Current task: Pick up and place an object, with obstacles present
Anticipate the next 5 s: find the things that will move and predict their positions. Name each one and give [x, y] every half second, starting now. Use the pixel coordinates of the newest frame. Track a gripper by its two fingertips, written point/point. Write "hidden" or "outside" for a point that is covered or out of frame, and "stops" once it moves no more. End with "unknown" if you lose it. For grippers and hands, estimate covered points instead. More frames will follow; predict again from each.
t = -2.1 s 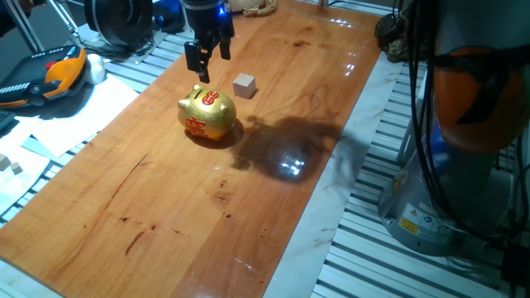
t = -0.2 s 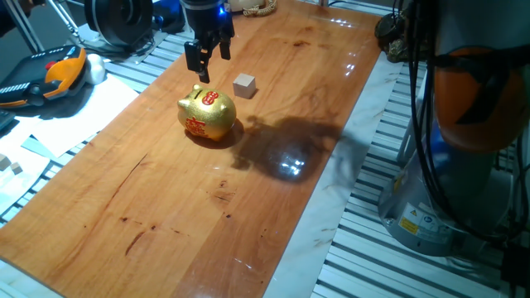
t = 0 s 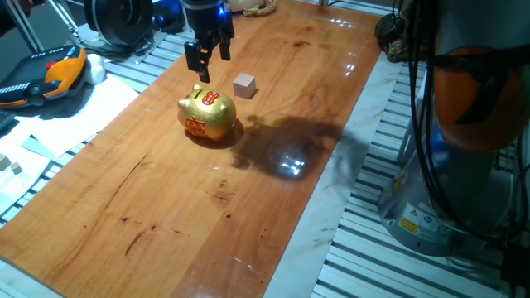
black robot gripper: [205, 82]/[226, 59] [210, 79]/[223, 65] [214, 76]/[219, 71] [216, 75]/[218, 71] [218, 74]/[220, 70] [221, 71]/[224, 68] [227, 68]/[229, 65] [233, 65]/[236, 62] [240, 62]/[242, 59] [243, 60]/[245, 57] [245, 60]/[247, 56]

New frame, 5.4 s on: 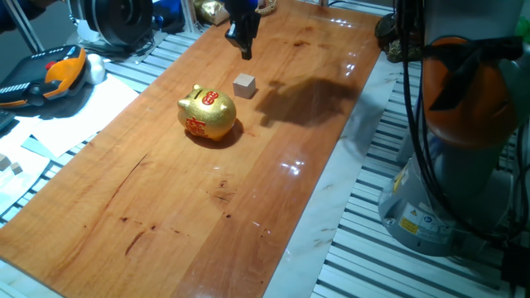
black robot gripper: [247, 59]/[248, 55] [248, 62]/[250, 58] [249, 65]/[251, 62] [250, 67]/[252, 64] [250, 67]/[252, 64] [249, 68]/[252, 65] [249, 69]/[250, 65] [248, 69]/[250, 65] [248, 70]/[250, 65] [248, 62]/[249, 59] [250, 59]/[253, 55]

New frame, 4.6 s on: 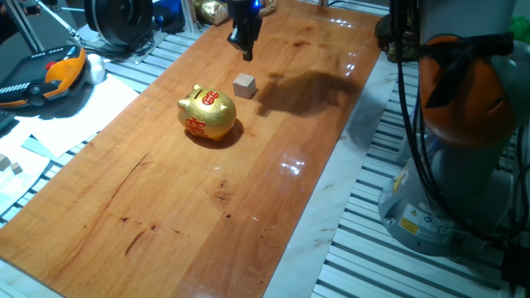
black robot gripper: [248, 60]/[249, 57] [250, 59]/[253, 55] [250, 62]/[252, 57] [248, 65]/[252, 60] [247, 68]/[254, 60] [247, 71]/[256, 59] [246, 74]/[257, 60] [245, 79]/[256, 64] [244, 80]/[256, 66] stops

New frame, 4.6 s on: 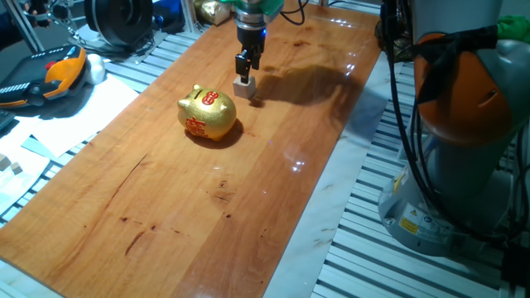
black robot gripper: [245, 83]/[256, 69] [245, 83]/[256, 69] [244, 83]/[256, 69] [243, 83]/[256, 69] [242, 85]/[253, 70] [240, 87]/[251, 72] [239, 89]/[250, 75] [239, 91]/[250, 76] [240, 91]/[249, 78] [240, 89]/[249, 78] [242, 85]/[250, 74]

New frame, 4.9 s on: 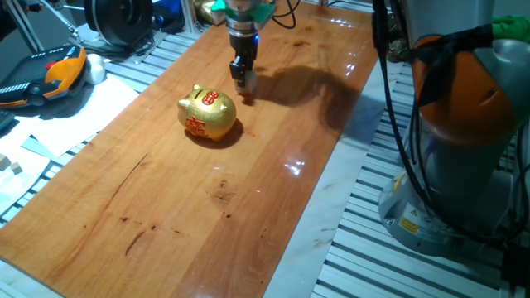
small wooden cube: [246, 82] [250, 74] [253, 67] [257, 60] stops
black robot gripper: [242, 86]/[249, 75] [245, 79]/[253, 68] [248, 71]/[256, 60] [252, 64]/[260, 53] stops

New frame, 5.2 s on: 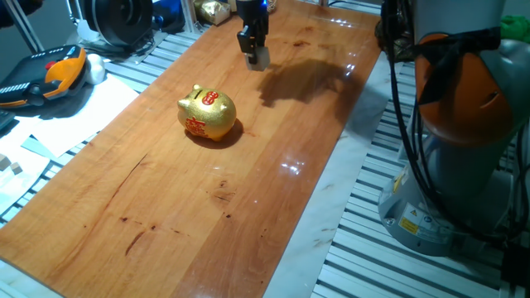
small wooden cube: [258, 58] [245, 56] [233, 61] [229, 69] [229, 69] [229, 69] [228, 69] [223, 71] [214, 78] [212, 89] [212, 88]
black robot gripper: [253, 63]/[262, 52] [240, 60]/[249, 50] [227, 65]/[237, 55] [222, 73]/[233, 61] [223, 73]/[233, 61] [223, 73]/[233, 61] [222, 73]/[232, 61] [217, 75]/[228, 63] [208, 82]/[220, 70] [205, 93]/[217, 80] [206, 93]/[217, 80]

